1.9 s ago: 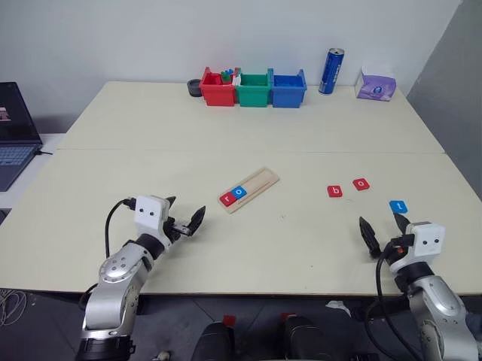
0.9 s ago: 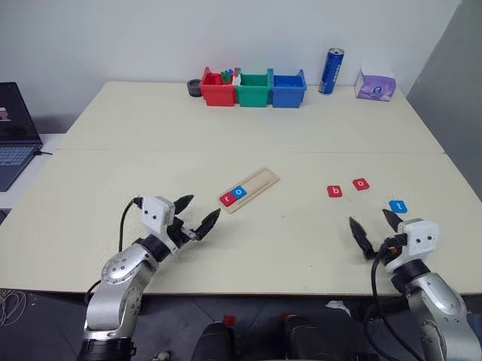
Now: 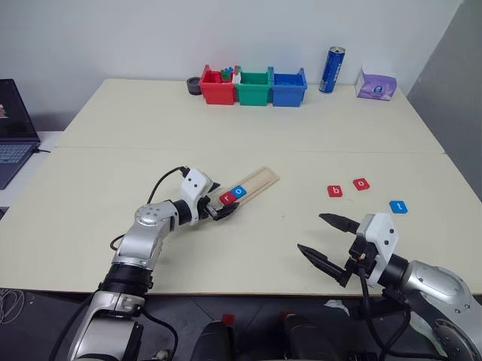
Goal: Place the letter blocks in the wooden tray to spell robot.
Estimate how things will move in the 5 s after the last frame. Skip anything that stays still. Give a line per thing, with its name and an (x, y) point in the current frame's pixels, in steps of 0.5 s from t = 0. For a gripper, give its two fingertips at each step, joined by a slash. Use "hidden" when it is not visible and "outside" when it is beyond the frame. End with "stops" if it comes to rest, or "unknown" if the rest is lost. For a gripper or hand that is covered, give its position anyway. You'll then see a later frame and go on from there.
wooden tray: (249, 190) (249, 190) (249, 190) (251, 191) (260, 201) (282, 223) (292, 234) stops
red letter r block: (227, 199) (227, 199) (227, 199) (230, 200) (238, 207) (256, 223) (264, 231) stops
blue letter o block: (239, 192) (239, 192) (239, 192) (241, 193) (249, 201) (270, 221) (279, 231) stops
left gripper: (221, 184)/(240, 202) (224, 187)/(242, 205) (227, 190)/(246, 208) (226, 192)/(244, 209) (234, 199)/(247, 219) (256, 213)/(259, 239) (266, 220)/(265, 250) (258, 217)/(258, 248) (241, 213)/(243, 244) (226, 214)/(232, 246) (224, 217)/(229, 250)
right gripper: (297, 244)/(319, 215) (296, 245)/(317, 217) (294, 246)/(315, 217) (292, 248)/(312, 218) (295, 255)/(316, 224) (309, 273)/(330, 241) (315, 279)/(336, 248) (320, 268)/(342, 238) (326, 230)/(353, 210) (328, 202)/(356, 192) (332, 199)/(354, 192)

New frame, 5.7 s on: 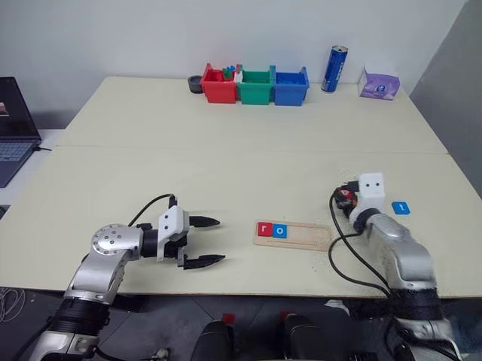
red letter b block: (344, 193) (352, 211) (355, 229) (357, 242) (357, 242) (345, 231) (319, 231) (298, 232) stops
left gripper: (221, 223)/(225, 256) (226, 223)/(230, 257) (231, 223)/(235, 258) (235, 223)/(239, 257) (236, 222)/(239, 255) (230, 223)/(234, 256) (228, 218)/(234, 252) stops
right gripper: (337, 195)/(352, 192) (344, 214)/(360, 204) (344, 232)/(363, 214) (345, 249)/(363, 224) (347, 257)/(357, 232) (343, 239)/(349, 224) (318, 240)/(322, 224) (297, 240)/(300, 223) (296, 239)/(298, 223) (296, 241)/(297, 221) (293, 245)/(295, 218)

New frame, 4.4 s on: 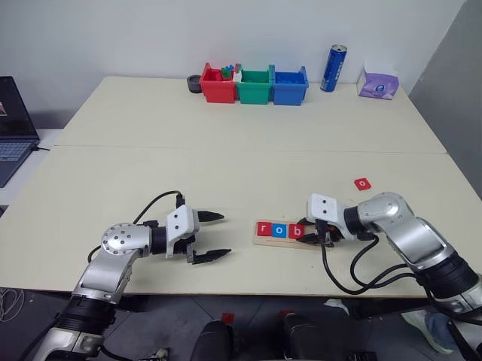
red letter o block: (361, 183) (361, 183) (361, 183) (361, 183) (361, 183) (361, 184) (362, 184) (364, 184) (357, 225) (354, 241) (355, 242)
right gripper: (296, 240)/(297, 223) (294, 244)/(295, 213) (289, 249)/(292, 237) (291, 244)/(293, 240) (290, 238)/(291, 234) (308, 218)/(314, 214) (333, 200)/(346, 196) (356, 186)/(371, 182) (349, 226)/(364, 222) (344, 235)/(365, 228) (343, 220)/(372, 206)

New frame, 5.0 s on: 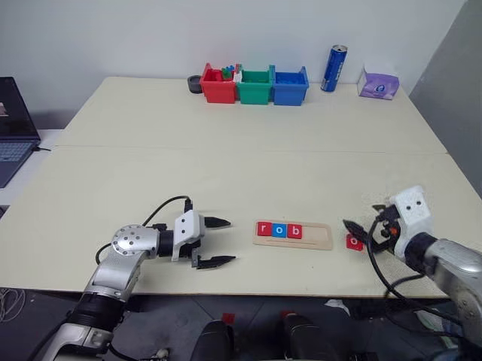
red letter o block: (355, 242) (346, 237) (337, 232) (321, 231) (313, 230) (310, 231) (308, 232) (307, 232) (307, 229) stops
right gripper: (343, 220)/(372, 206) (335, 226)/(354, 212) (327, 232)/(336, 217) (312, 239)/(315, 223) (304, 237)/(306, 221) (304, 240)/(306, 227) (307, 244)/(309, 236) (306, 246)/(307, 243) (303, 237)/(304, 234) (305, 235)/(307, 232) (308, 233)/(309, 230)

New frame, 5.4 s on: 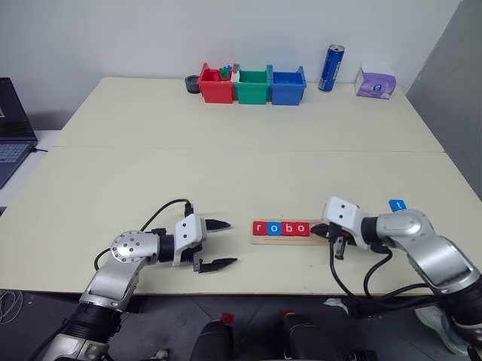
blue letter t block: (398, 206) (398, 206) (398, 206) (388, 213) (359, 229) (353, 233) (352, 233) (345, 232) (326, 226) (322, 229) (319, 230)
right gripper: (310, 231)/(311, 229) (340, 217)/(352, 215) (371, 205)/(394, 204) (378, 212)/(396, 211) (350, 229)/(368, 227) (345, 238)/(362, 225) (346, 244)/(361, 219) (342, 243)/(351, 222) (325, 235)/(329, 219) (321, 238)/(323, 221) (318, 239)/(320, 221)

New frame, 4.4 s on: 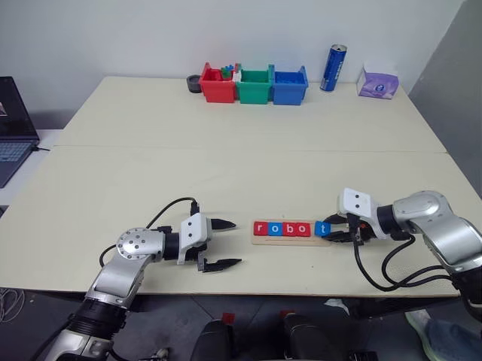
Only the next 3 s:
right gripper: (322, 238)/(324, 220) (319, 238)/(320, 221) (317, 241)/(318, 219) (324, 243)/(331, 217) (326, 237)/(338, 210) (324, 230)/(337, 204) (323, 227)/(337, 201)

